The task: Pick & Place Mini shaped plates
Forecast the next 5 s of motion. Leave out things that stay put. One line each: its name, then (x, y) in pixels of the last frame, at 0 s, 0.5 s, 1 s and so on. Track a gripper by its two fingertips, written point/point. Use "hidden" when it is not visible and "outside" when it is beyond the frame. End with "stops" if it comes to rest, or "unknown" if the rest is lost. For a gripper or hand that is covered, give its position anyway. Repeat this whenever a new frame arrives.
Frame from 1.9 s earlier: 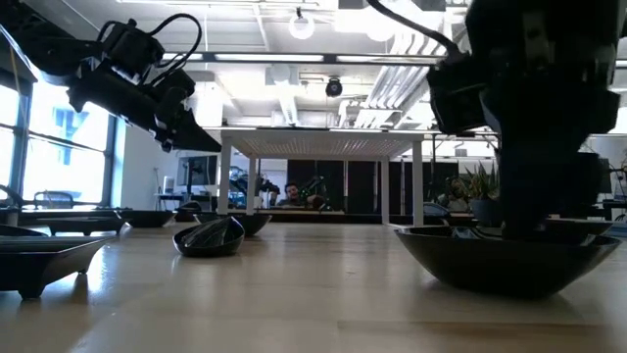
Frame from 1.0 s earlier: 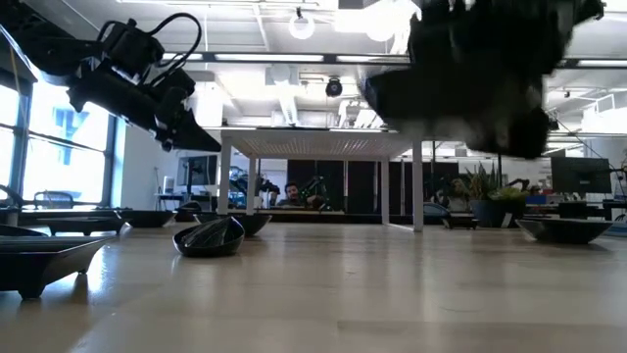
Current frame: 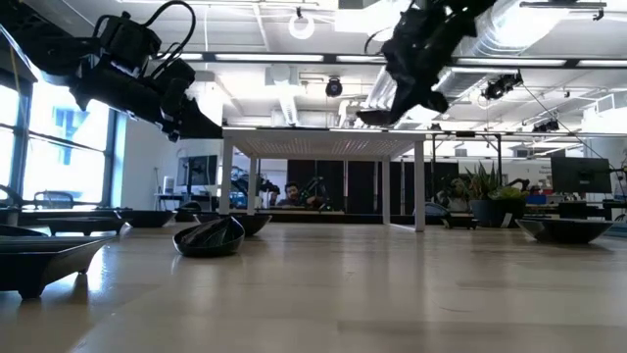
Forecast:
black boat-shaped dish: (378, 118) (374, 127) stops
black rectangular footed dish: (83, 226) (83, 226) (83, 226) (83, 226) (83, 226) (83, 226) (83, 226) (83, 226) (101, 203) (144, 148) (187, 93)
robot's left gripper: (228, 133)/(228, 133) (228, 133)/(228, 133) (228, 133)/(228, 133) (228, 133)/(228, 133) (227, 138)/(227, 138) (195, 131)/(195, 131) (169, 154)/(169, 153) (119, 172)/(114, 167) (79, 214)/(71, 214) (71, 224)/(65, 226) (122, 145)/(122, 145)
robot's right gripper: (389, 116)/(389, 116) (382, 131)/(382, 131) (381, 132)/(382, 133) (381, 127)/(384, 130) (390, 90)/(390, 90) (412, 73)/(412, 73) stops

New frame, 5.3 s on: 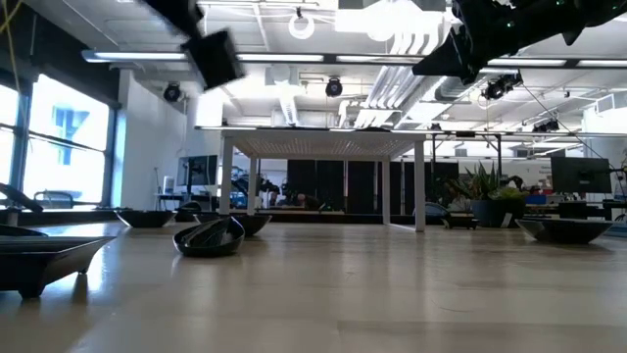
black rectangular footed dish: (214, 60) (289, 62) (323, 107) (325, 121) (325, 123) hidden hidden hidden hidden hidden hidden
robot's left gripper: (209, 44)/(209, 44) (291, 65)/(291, 65) (324, 102)/(325, 102) (324, 121)/(324, 121) (323, 123)/(323, 123) (321, 122)/(323, 124) (327, 108)/(327, 108) (306, 81)/(306, 81) (249, 85)/(249, 85) (229, 88)/(229, 88) (230, 83)/(230, 83)
robot's right gripper: (412, 70)/(412, 70) (412, 70)/(412, 71) (412, 71)/(412, 71) (412, 71)/(412, 71) (412, 71)/(412, 71) (412, 71)/(412, 71) (412, 73)/(412, 73) (413, 75)/(413, 75) (414, 77)/(414, 77) (460, 108)/(461, 108) (484, 150)/(490, 157)

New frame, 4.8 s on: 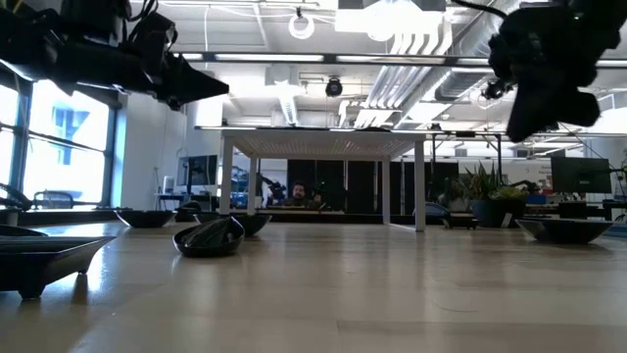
black oval bowl: (232, 224) (232, 224) (232, 224) (232, 224) (235, 220) (267, 184) (292, 166) (297, 176) (304, 177) (311, 170) (312, 161)
robot's left gripper: (230, 86)/(230, 86) (228, 94)/(228, 94) (189, 170)/(189, 169) (190, 210)/(195, 203) (206, 222)/(208, 219) (253, 181)/(253, 180) (268, 180)/(268, 180) (276, 185)/(276, 185) (281, 177)/(281, 177) (288, 168)/(288, 168) (277, 140)/(282, 130)
robot's right gripper: (510, 140)/(514, 144) (403, 145)/(408, 156) (403, 160)/(406, 166) (402, 161)/(404, 165) (402, 161)/(403, 165) (379, 131)/(381, 137) (355, 140)/(360, 148) (341, 167)/(349, 175) (336, 155)/(341, 162) (340, 161)/(341, 162) (339, 161)/(340, 162)

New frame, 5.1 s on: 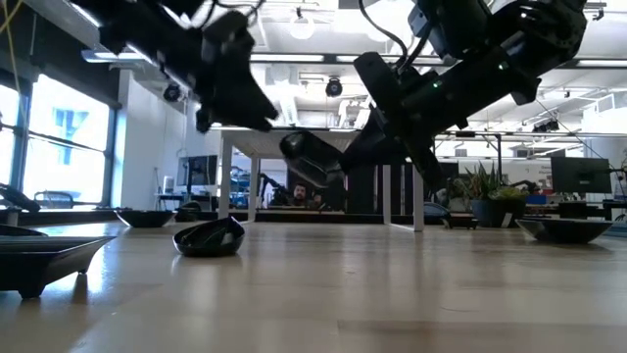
black oval bowl: (312, 159) (338, 65) (355, 75) (371, 86) (381, 95) (394, 104) (394, 115) (395, 126) (389, 126) (374, 119) (369, 118)
robot's left gripper: (269, 128)/(274, 118) (255, 100)/(256, 100) (261, 90)/(261, 90) (262, 86)/(263, 85) stops
robot's right gripper: (340, 160)/(340, 160) (363, 79)/(364, 79) (381, 81)/(382, 81) (392, 93)/(392, 94) (398, 99)/(399, 99) (416, 115)/(416, 115) (419, 112)/(419, 112) (420, 129)/(420, 129) (397, 122)/(397, 123) (394, 121)/(394, 121) (387, 121)/(387, 121)

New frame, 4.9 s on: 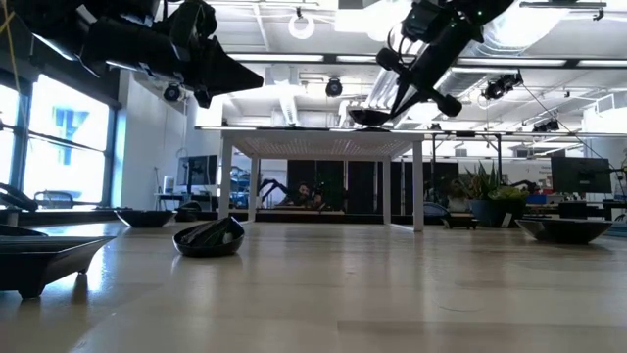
black oval bowl: (369, 117) (368, 122) (372, 126) stops
robot's left gripper: (263, 81)/(263, 80) (263, 81)/(263, 80) (263, 81)/(263, 81) (263, 81)/(263, 81) (263, 83)/(263, 82) (258, 98)/(259, 98) (208, 135)/(208, 135) (80, 172)/(78, 171) outside outside outside
robot's right gripper: (389, 119)/(389, 119) (387, 122)/(387, 123) (391, 126)/(392, 126) (387, 122)/(391, 126) (375, 97)/(375, 97) (382, 64)/(382, 64) (401, 55)/(401, 56) stops

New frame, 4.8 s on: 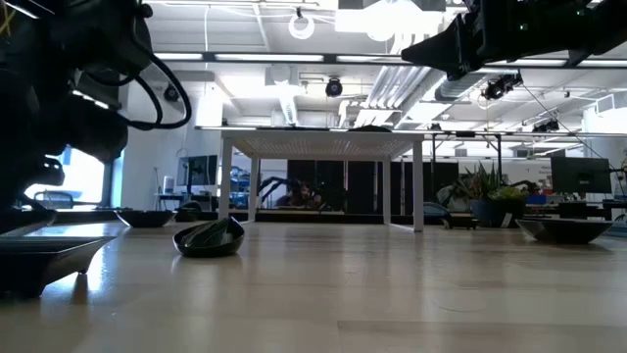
shallow black leaf-shaped dish: (12, 226) (16, 237) (16, 237) (16, 237) (16, 237) (16, 237) (18, 231) (81, 203) (181, 191) (202, 223) (210, 230)
robot's left gripper: outside outside outside outside outside outside outside (82, 183)/(82, 183) (191, 190)/(191, 190) (220, 204)/(220, 204) (242, 200)/(234, 202)

